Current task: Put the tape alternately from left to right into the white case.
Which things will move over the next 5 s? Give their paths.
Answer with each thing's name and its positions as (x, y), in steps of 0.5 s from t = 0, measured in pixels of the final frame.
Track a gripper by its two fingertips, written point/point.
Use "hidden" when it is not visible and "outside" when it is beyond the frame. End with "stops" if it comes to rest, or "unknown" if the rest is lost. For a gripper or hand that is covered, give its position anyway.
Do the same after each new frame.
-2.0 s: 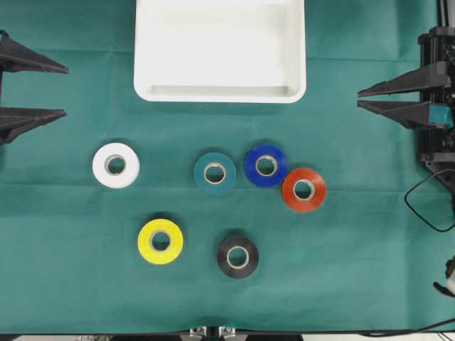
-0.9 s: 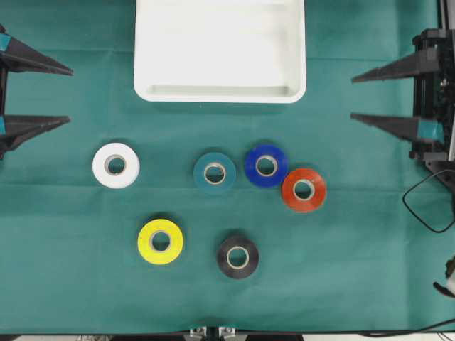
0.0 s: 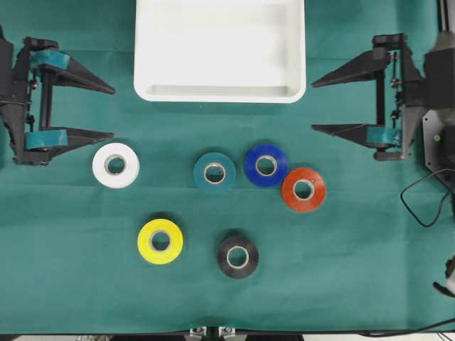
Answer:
robot's left gripper: (112, 86)/(108, 141) (135, 97)/(131, 148) (149, 103)/(146, 152) stops
robot's right gripper: (318, 133)/(318, 83) (296, 137)/(298, 89) (279, 141)/(281, 96) (278, 145)/(279, 99) (283, 175)/(281, 130) (285, 179)/(283, 134) (299, 196)/(301, 155) (305, 196)/(308, 156) (301, 193)/(305, 155) (301, 191)/(306, 154) (301, 179)/(302, 167)

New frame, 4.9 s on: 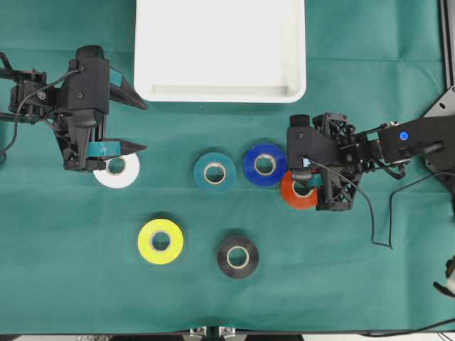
red tape roll: (301, 188) (298, 183) (279, 147) (249, 93) (226, 68) (222, 61) (220, 62) (218, 64) stops
robot's right gripper: (302, 180)/(303, 167) (300, 177)/(301, 164) (287, 149)/(289, 136) (248, 87)/(252, 74) (224, 59)/(230, 47) (222, 53)/(228, 41) (219, 54)/(224, 42) (215, 63)/(229, 28) (215, 63)/(229, 28) (219, 73)/(232, 36) (234, 115)/(240, 75)

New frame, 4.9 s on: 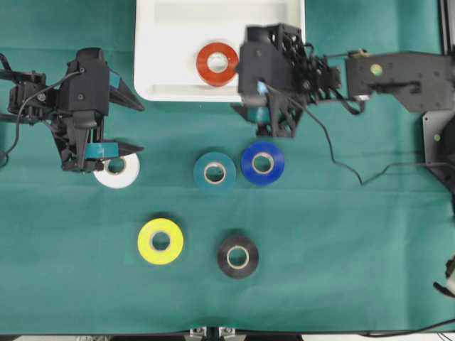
white tape roll: (116, 166) (116, 166) (116, 166) (116, 166) (116, 166) (115, 166) (114, 166) (114, 167) (116, 168) (117, 167) (137, 122)
robot's left gripper: (145, 106)/(142, 154) (144, 106)/(141, 154) (140, 108)/(137, 156) (120, 113)/(118, 159) (121, 121)/(119, 164) (120, 129)/(118, 171) (118, 134)/(117, 168) (118, 150)/(118, 154) (125, 155)/(125, 159) (121, 151)/(121, 154) (138, 125)/(138, 128)
robot's right gripper: (233, 108)/(240, 68) (238, 125)/(242, 84) (239, 125)/(243, 84) (239, 126)/(243, 85) (239, 126)/(243, 85) (241, 127)/(245, 86) stops

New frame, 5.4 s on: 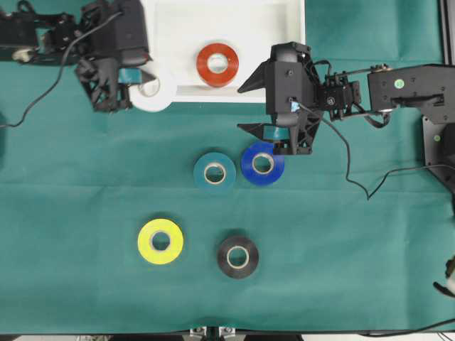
white tape roll: (152, 88) (168, 64) (171, 55) stops
robot's left gripper: (154, 69)/(154, 73) (174, 44)/(174, 47) (173, 39)/(173, 43) (170, 17)/(174, 65) (172, 21)/(175, 69) (172, 44)/(170, 96) (152, 83)/(148, 134) (144, 103)/(138, 155) stops
robot's right gripper: (242, 130)/(245, 89) (242, 130)/(245, 89) (242, 130)/(245, 89) (243, 130)/(247, 90) (245, 131)/(248, 90) (244, 131)/(248, 90) (245, 131)/(248, 90) (246, 131)/(250, 91) (247, 132)/(250, 92) (248, 143)/(250, 102) (261, 167)/(262, 128)

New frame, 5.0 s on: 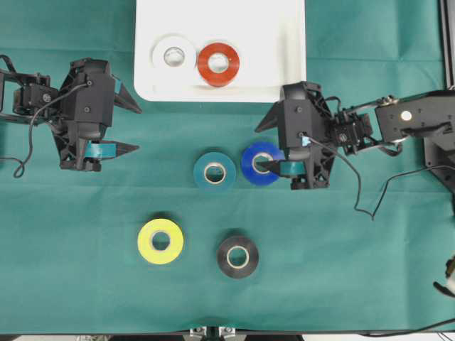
blue tape roll: (262, 163) (262, 163) (262, 163) (262, 163) (261, 164) (260, 159) (265, 145) (266, 123) (270, 82) (271, 66) (269, 61)
robot's right gripper: (260, 167)/(262, 128) (269, 183)/(270, 144) (268, 196)/(269, 159) (267, 197)/(269, 162) (262, 189)/(264, 170) (259, 185)/(260, 172) (266, 171)/(268, 157) (264, 150)/(266, 136) (267, 104)/(271, 90) (269, 85)/(274, 72) (265, 79)/(270, 67)

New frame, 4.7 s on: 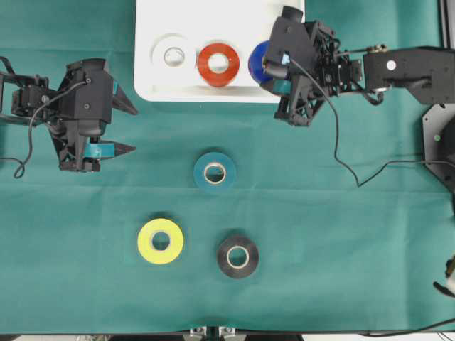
robot's left gripper: (138, 106)/(134, 157) (138, 106)/(134, 157) (138, 106)/(134, 157) (138, 106)/(134, 156) (138, 106)/(134, 157) (138, 106)/(134, 157) (139, 106)/(134, 157) (139, 106)/(134, 157) (147, 112)/(142, 162) (177, 123)/(172, 171) (207, 132)/(202, 179)
robot's right gripper: (266, 86)/(271, 74) (264, 78)/(269, 66) (259, 91)/(274, 53) (259, 91)/(274, 53) (255, 98)/(269, 59) (252, 115)/(263, 74) (252, 147)/(258, 103) (261, 172)/(263, 128) (262, 172)/(263, 128) (266, 172)/(267, 128) (270, 172)/(271, 129)

